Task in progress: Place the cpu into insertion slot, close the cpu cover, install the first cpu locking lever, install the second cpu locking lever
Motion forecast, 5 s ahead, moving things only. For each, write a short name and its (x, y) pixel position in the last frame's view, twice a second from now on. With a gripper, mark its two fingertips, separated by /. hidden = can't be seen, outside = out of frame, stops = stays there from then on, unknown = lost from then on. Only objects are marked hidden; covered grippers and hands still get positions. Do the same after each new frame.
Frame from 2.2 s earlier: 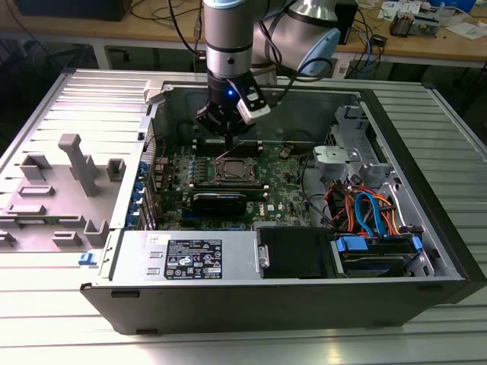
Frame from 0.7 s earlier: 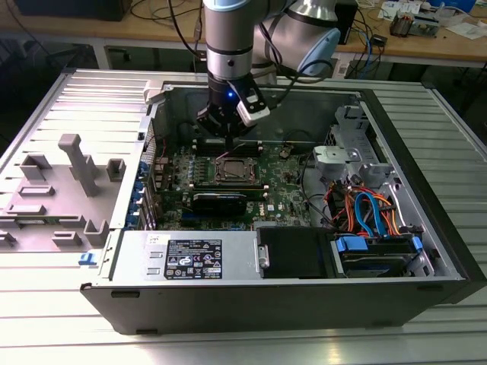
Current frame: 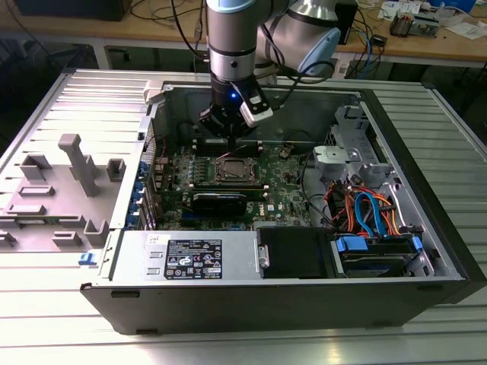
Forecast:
gripper: (232, 150)/(232, 150) (234, 151)/(233, 151) (235, 151)/(235, 151) (236, 152)/(236, 152) (237, 152)/(237, 152) (238, 153)/(238, 153) (240, 154)/(240, 154) stops

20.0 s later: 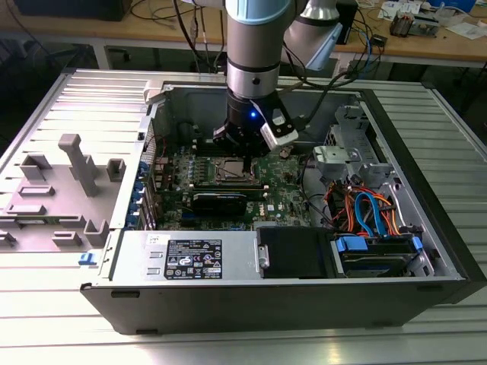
gripper: (247, 168)/(247, 168) (245, 171)/(245, 171) (242, 172)/(242, 172) (237, 172)/(237, 173) (234, 173)/(233, 173) (231, 174)/(231, 174) (233, 174)/(233, 174) (233, 177)/(233, 177) (233, 175)/(233, 175) (230, 175)/(230, 175) (226, 176)/(226, 176)

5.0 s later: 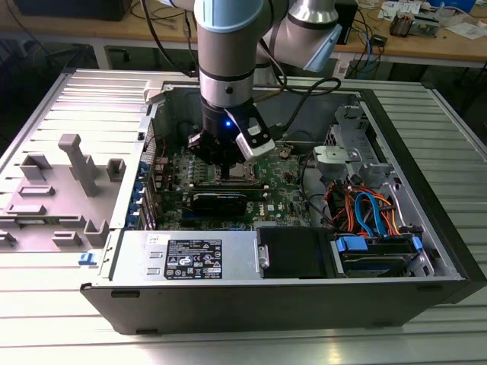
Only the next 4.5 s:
gripper: (226, 176)/(226, 176) (225, 178)/(224, 178) (222, 182)/(222, 182) (221, 184)/(221, 184) (221, 184)/(221, 184) (221, 184)/(221, 184) (220, 184)/(220, 184) (218, 183)/(217, 183) stops

